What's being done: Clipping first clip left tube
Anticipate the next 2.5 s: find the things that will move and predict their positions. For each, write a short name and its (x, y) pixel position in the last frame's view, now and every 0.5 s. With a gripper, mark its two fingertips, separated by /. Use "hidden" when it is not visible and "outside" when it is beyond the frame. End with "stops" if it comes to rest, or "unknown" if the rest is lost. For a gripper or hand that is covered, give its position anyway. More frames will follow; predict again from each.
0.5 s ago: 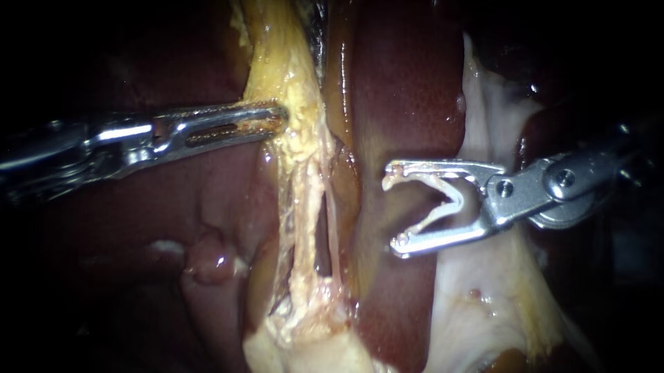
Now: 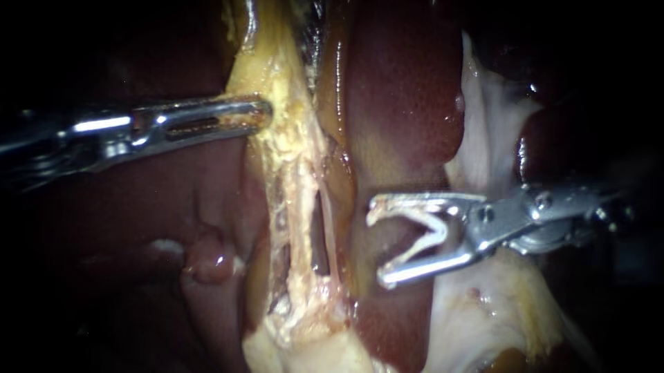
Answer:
white surgical clip: (411, 235) (342, 259) (316, 271) (302, 280) (286, 288) (281, 285)
yellow gallbladder with ducts: (284, 137) (260, 128) stops
left gripper: (272, 110)/(269, 118) (230, 102)/(227, 110) (223, 101)/(219, 110) (224, 102)/(220, 111) stops
right gripper: (369, 202)/(380, 281) (309, 233)/(317, 295) (285, 250)/(293, 307) (270, 263)/(280, 319) (246, 276)/(264, 327) (242, 285)/(252, 306)

